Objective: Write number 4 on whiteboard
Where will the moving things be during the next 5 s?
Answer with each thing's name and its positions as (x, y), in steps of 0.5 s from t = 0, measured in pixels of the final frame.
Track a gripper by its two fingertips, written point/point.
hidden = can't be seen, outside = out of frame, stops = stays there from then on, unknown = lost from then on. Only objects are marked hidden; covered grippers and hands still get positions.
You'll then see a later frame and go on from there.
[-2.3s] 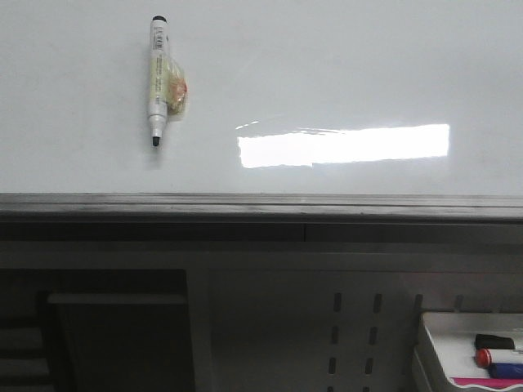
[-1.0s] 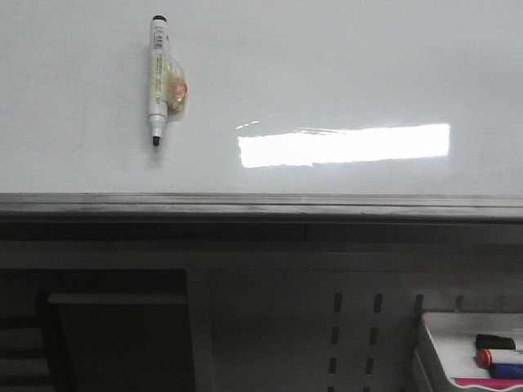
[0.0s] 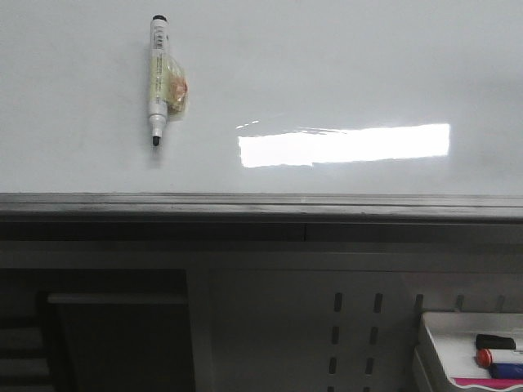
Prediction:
white marker with taped red magnet: (160, 81) (160, 81) (160, 81) (185, 80) (210, 79) (235, 78) (237, 91) (242, 87) (286, 54) (330, 20) (340, 31)
robot's left gripper: outside (9, 106)/(57, 95) (150, 126)/(196, 117) (182, 129)/(192, 127) (188, 200)/(194, 209) (214, 131)/(215, 147) (219, 142)/(219, 161) (220, 82)/(223, 136) outside stops
robot's right gripper: outside outside outside outside outside (381, 31)/(410, 17) (278, 74)/(306, 60) (284, 63)/(297, 56) (351, 43)/(362, 38) outside (379, 25)/(391, 23)

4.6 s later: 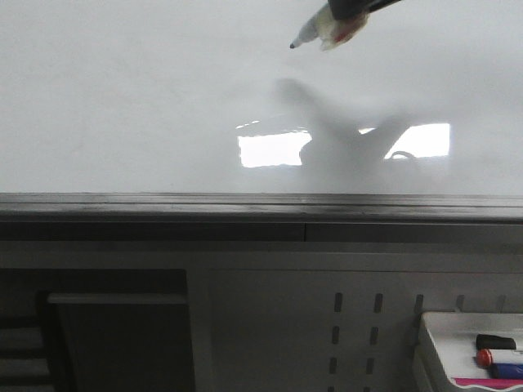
white marker with taped red magnet: (339, 13) (340, 35) (276, 87) (342, 61) (407, 35) (415, 26) (360, 42) (340, 58) (319, 74) (284, 84) (245, 93)
robot's left gripper: outside outside outside outside outside outside outside outside outside outside (162, 136)/(167, 168)
robot's right gripper: (380, 4)/(391, 1) (379, 26)/(390, 24) (315, 77)/(325, 73) (358, 77)/(369, 75) (507, 67)/(519, 65) outside (401, 29)/(412, 26) (385, 116)/(395, 113) (363, 85)/(374, 82) (301, 84)/(308, 72) (274, 94)/(280, 77)

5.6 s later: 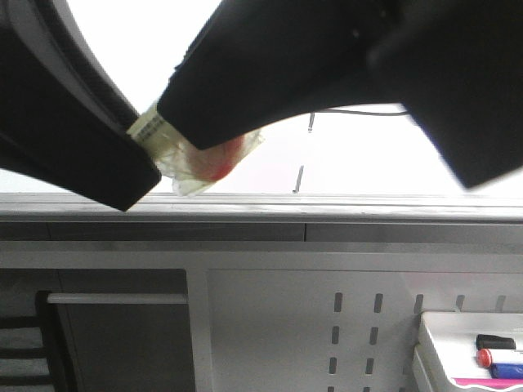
white marker with taped red magnet: (199, 103) (199, 91) (198, 79) (186, 69) (175, 59) (176, 56) (178, 55) (183, 54) stops
robot's left gripper: (162, 166)/(162, 181) (163, 167)/(162, 182) (183, 126)/(187, 135) (153, 62)/(163, 60) (184, 104)/(194, 102) (187, 105)/(197, 103) (184, 105)/(199, 101) (183, 106)/(199, 102) (178, 107)/(211, 99) (154, 77)/(212, 58) outside
robot's right gripper: (242, 71)/(249, 54) (241, 73)/(248, 55) outside outside outside outside outside outside outside outside outside

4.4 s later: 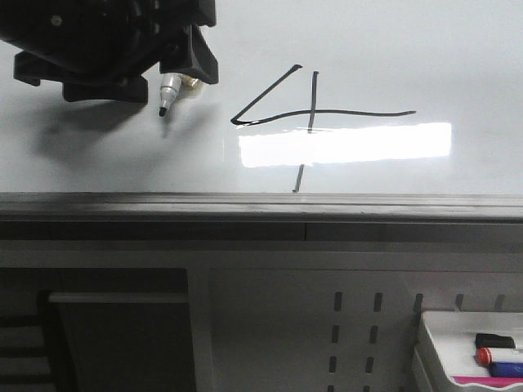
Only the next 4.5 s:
robot's left gripper: (164, 91)/(217, 74) outside outside outside outside outside stops

